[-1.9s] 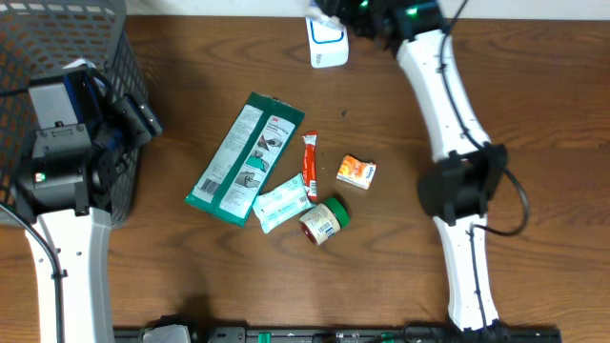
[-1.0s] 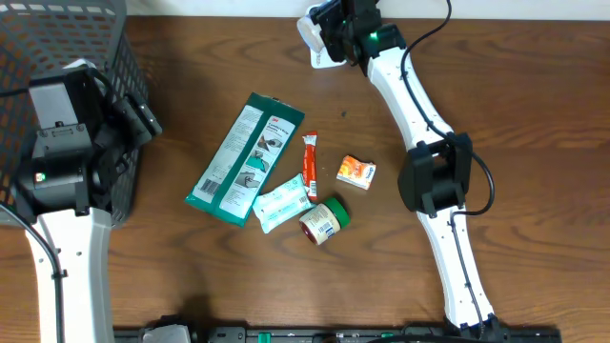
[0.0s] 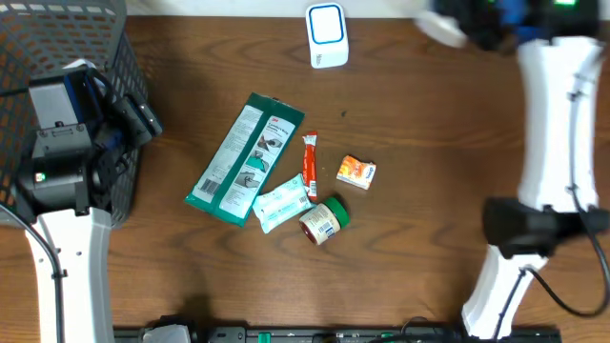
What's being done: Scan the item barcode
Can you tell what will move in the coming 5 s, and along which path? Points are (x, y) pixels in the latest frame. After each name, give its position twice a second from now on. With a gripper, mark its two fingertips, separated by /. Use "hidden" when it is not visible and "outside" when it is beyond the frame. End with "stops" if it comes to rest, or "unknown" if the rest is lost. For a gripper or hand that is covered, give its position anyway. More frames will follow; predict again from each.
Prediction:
white tub with blue label: (446, 24) (537, 113) (525, 155) (528, 155) (529, 154) (529, 154) hidden hidden (529, 154) stops
robot's right gripper: (436, 8)/(461, 28) (531, 108)/(556, 125) (506, 144)/(541, 163) (504, 145)/(543, 167) (523, 135)/(564, 158) (476, 77)/(513, 96) (349, 104)/(388, 107) (297, 169)/(340, 179) (330, 177)/(369, 196) (367, 171)/(404, 203) (325, 188)/(349, 220)

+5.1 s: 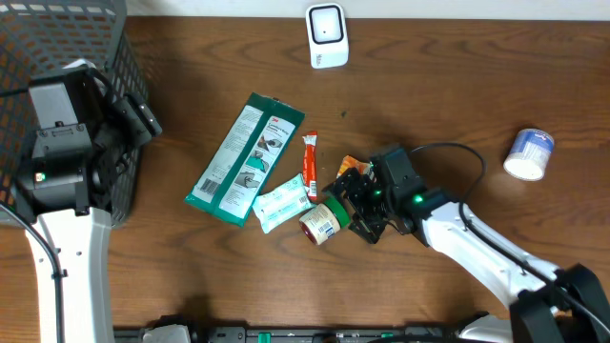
jar with green lid: (324, 220) (326, 223) (327, 228) (329, 224) (331, 221) (332, 220) (331, 223) (330, 221) (329, 221) (344, 224) (363, 227)
robot's right gripper: (324, 191)/(348, 225) (321, 203)/(342, 232) (327, 205)/(346, 225) (339, 199)/(361, 214) (335, 199)/(365, 225) (324, 203)/(354, 231) (325, 205)/(347, 229) (331, 196)/(353, 220) (328, 199)/(350, 223) (336, 191)/(353, 204) (368, 205)/(393, 208)

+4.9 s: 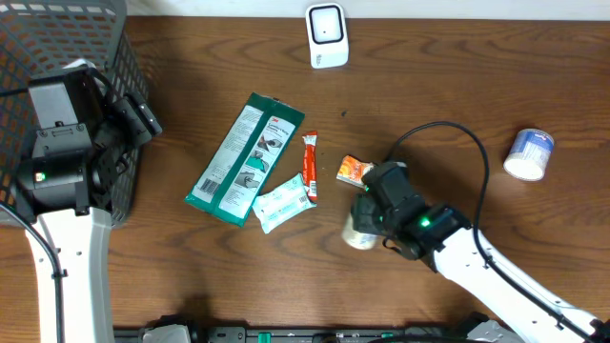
jar with green lid: (363, 227) hidden hidden (419, 217) (418, 217) (416, 208) (415, 200) (413, 194) (410, 194) (408, 191) (409, 156)
robot's right gripper: (358, 209)/(383, 212) (389, 196)/(419, 199) (390, 196)/(434, 195) (429, 171)/(474, 187) (407, 211)/(438, 228) (405, 184)/(434, 188) (409, 154)/(449, 157) (396, 178)/(440, 182) (385, 189)/(427, 195) (392, 189)/(420, 193) (395, 162)/(423, 166)

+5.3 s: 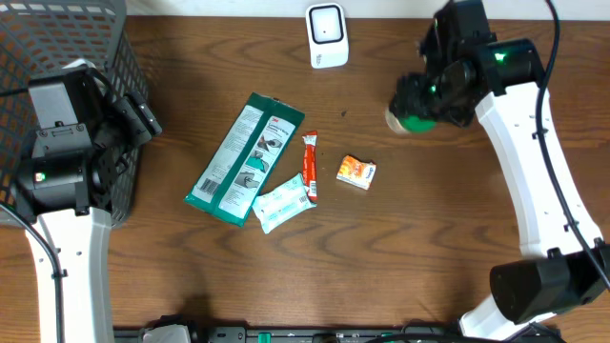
jar with green lid: (410, 113) (369, 50) hidden (324, 11) (330, 11) hidden (534, 86) (565, 150) (582, 194) (570, 190) (567, 191)
robot's right gripper: (395, 110)/(425, 114) (327, 14)/(360, 12) (299, 3)/outside (322, 7)/(348, 2) (320, 4)/(346, 2) outside (501, 49)/(537, 58) (598, 147)/outside (580, 171)/(597, 195) (573, 165)/(594, 198) (579, 158)/(602, 194)

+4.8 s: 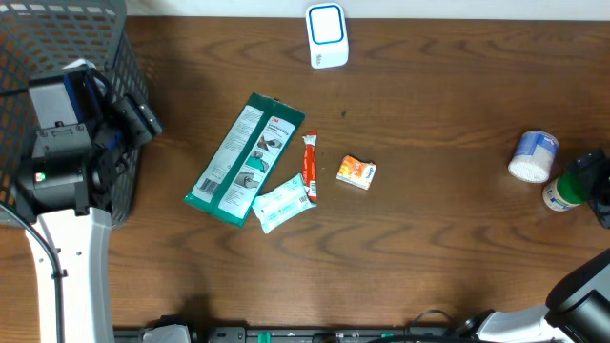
small orange and white packet: (356, 171) hidden hidden hidden hidden (350, 168) (337, 158) (353, 166) (359, 176) (368, 192) (366, 193)
robot's right gripper: (571, 163)/(596, 201) (542, 102)/(578, 127) (352, 145)/(387, 126) (346, 183)/(362, 165) (347, 185)/(359, 173) (354, 180)/(354, 180) (341, 162)/(341, 162) (363, 168)/(363, 168) (363, 177)/(363, 177) (377, 193)/(377, 193) (354, 195)/(382, 196)

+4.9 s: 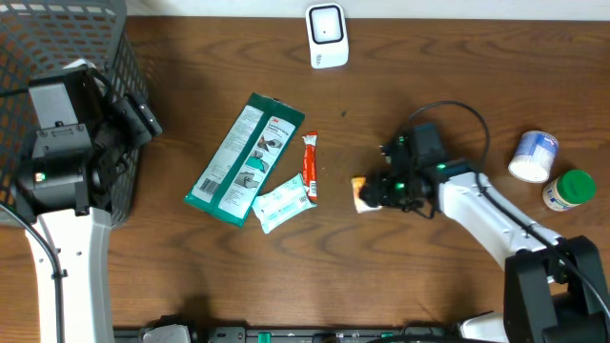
small orange and white packet: (366, 193) (365, 193) (365, 192) (365, 192) (365, 192) (365, 192) (365, 192) (365, 192) (366, 192) (356, 178) (348, 177)
robot's left gripper: (104, 131)/(145, 108) (104, 131)/(146, 108) (103, 129)/(145, 107) (197, 152)/(226, 141) (306, 192)/(325, 192) (335, 197)/(352, 198) (343, 193)/(360, 194) (346, 195)/(358, 196) (351, 196)/(359, 196) (347, 171)/(348, 171) (326, 162)/(339, 158)
robot's right gripper: (363, 194)/(385, 196) (353, 185)/(394, 188) (363, 175)/(407, 173) (400, 158)/(441, 163) stops

